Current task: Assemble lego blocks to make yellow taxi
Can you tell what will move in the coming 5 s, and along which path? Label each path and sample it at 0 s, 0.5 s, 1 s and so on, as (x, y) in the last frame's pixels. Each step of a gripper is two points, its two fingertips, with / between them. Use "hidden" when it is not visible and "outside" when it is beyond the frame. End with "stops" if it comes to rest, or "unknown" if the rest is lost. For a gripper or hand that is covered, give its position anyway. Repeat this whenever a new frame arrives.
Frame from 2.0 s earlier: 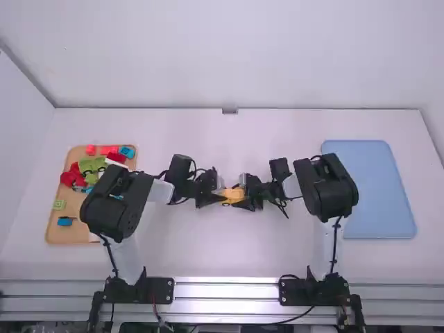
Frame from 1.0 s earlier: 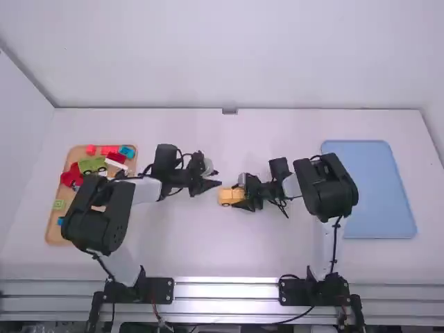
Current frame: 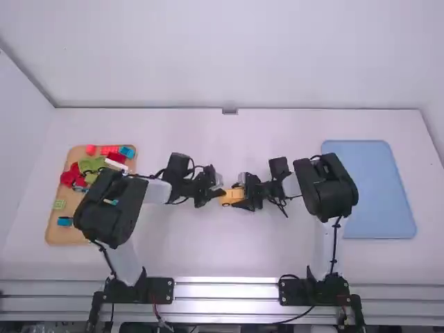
robot's left gripper: (226, 193)/(226, 193) (227, 194)/(227, 194) (233, 194)/(233, 194) (233, 193)/(233, 193) (232, 193)/(232, 193) (231, 192)/(231, 192) (205, 168)/(210, 182) (187, 163)/(200, 185) (181, 160)/(198, 180) (174, 159)/(194, 173) (127, 163)/(156, 160)
robot's right gripper: (232, 204)/(232, 188) (231, 204)/(232, 188) (232, 204)/(232, 188) (231, 203)/(231, 189) (230, 203)/(230, 188) (229, 202)/(230, 188) (226, 202)/(225, 188) (222, 204)/(222, 183) (233, 206)/(235, 183) (251, 183)/(259, 159) (258, 169)/(269, 145)

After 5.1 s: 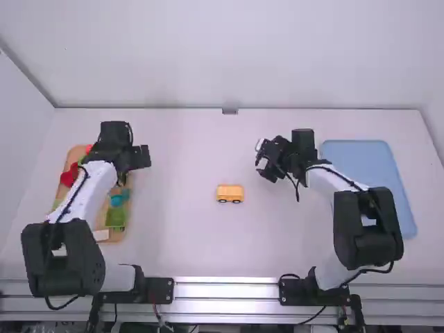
yellow lego roof block: hidden (112, 183) (112, 183) (112, 183) (112, 183) (112, 183) hidden hidden (150, 153) (181, 153) (195, 153)
robot's left gripper: (116, 161)/(145, 156) (87, 172)/(115, 161) (101, 179)/(118, 173) (104, 185)/(117, 180) (107, 186)/(118, 183) (111, 184)/(120, 181) (113, 184)/(120, 181) (111, 184)/(119, 181) (137, 160)/(146, 161) (181, 155)/(186, 161) (199, 155)/(202, 162)
robot's right gripper: (257, 168)/(267, 144) (251, 169)/(259, 144) (251, 169)/(260, 143) (250, 168)/(260, 143) (250, 168)/(259, 143) (251, 169)/(260, 143) (250, 169)/(259, 143) (239, 174)/(244, 147) (214, 165)/(219, 136) (207, 158)/(202, 136) (200, 160)/(195, 145)

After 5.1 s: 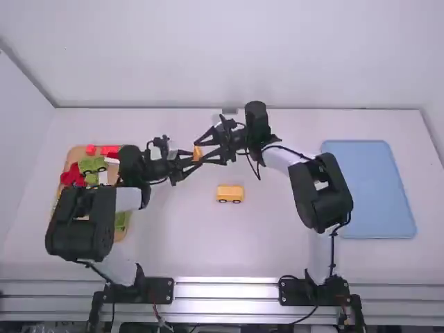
yellow lego roof block: (197, 153) (198, 152) (198, 152) (199, 153) (200, 150) (210, 146) (230, 146) (246, 165) (259, 188) (262, 192) (262, 192)
robot's left gripper: (200, 155)/(202, 162) (200, 152)/(203, 159) (201, 153)/(203, 160) (201, 153)/(203, 160) (200, 151)/(204, 161) (199, 147)/(206, 169) (192, 150)/(205, 166) (180, 145)/(197, 159) stops
robot's right gripper: (200, 160)/(195, 145) (199, 159)/(195, 148) (199, 159)/(195, 148) (198, 158)/(195, 149) (197, 154)/(195, 147) (208, 140)/(208, 134) (223, 141)/(227, 138) (256, 174)/(261, 169) (260, 193)/(262, 186) (258, 198)/(258, 191) (255, 204)/(258, 181)

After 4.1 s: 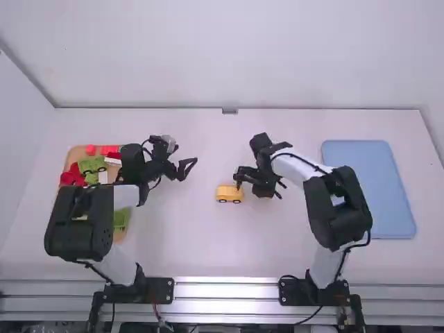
yellow lego roof block: (262, 192) (262, 192) (262, 192) (262, 192) (262, 193) (262, 193) (262, 193) (261, 192) (257, 190) (252, 187) (246, 185)
robot's left gripper: (178, 146)/(196, 159) (178, 146)/(196, 159) (179, 146)/(196, 159) (175, 145)/(194, 157) (175, 145)/(194, 157) (174, 144)/(193, 156) (174, 144)/(193, 156) (174, 144)/(193, 156) (203, 162)/(212, 185) (222, 171)/(224, 198) (227, 178)/(227, 203)
robot's right gripper: (258, 195)/(260, 187) (257, 198)/(258, 188) (253, 201)/(256, 177) (256, 176)/(262, 151) (263, 187)/(271, 163) (259, 197)/(263, 172) (262, 201)/(265, 177) (263, 195)/(263, 188) (262, 192)/(263, 186) (254, 189)/(253, 182) (250, 189)/(248, 182)

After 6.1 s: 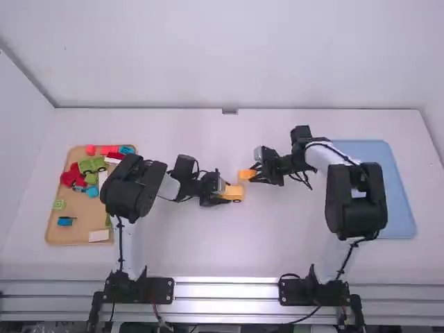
yellow lego roof block: (247, 174) (240, 179) (233, 184) (231, 189) stops
robot's right gripper: (249, 179)/(249, 172) (240, 186)/(240, 178) (234, 188)/(234, 180) (231, 195)/(231, 188) stops

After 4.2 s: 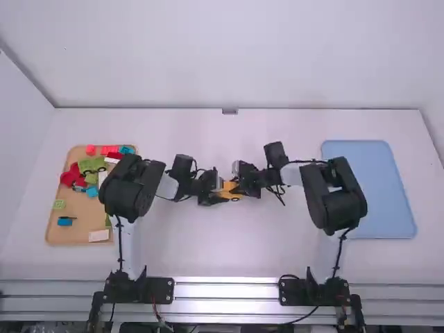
robot's left gripper: (229, 185)/(229, 199) (230, 186)/(230, 201) (230, 186)/(230, 200) (230, 186)/(230, 200) (229, 186)/(230, 200) (230, 186)/(230, 200) (231, 186)/(231, 201) (232, 186)/(232, 201) (231, 187)/(231, 201) (228, 180)/(229, 204) (210, 168)/(216, 194)
robot's right gripper: (230, 191)/(230, 184) (232, 194)/(232, 187) (231, 194)/(231, 187) (231, 194)/(231, 187) (231, 194)/(231, 187) (231, 194)/(231, 187) (233, 194)/(233, 187) (236, 197)/(237, 187) (238, 203)/(241, 180) (247, 200)/(252, 175) (234, 207)/(239, 183)

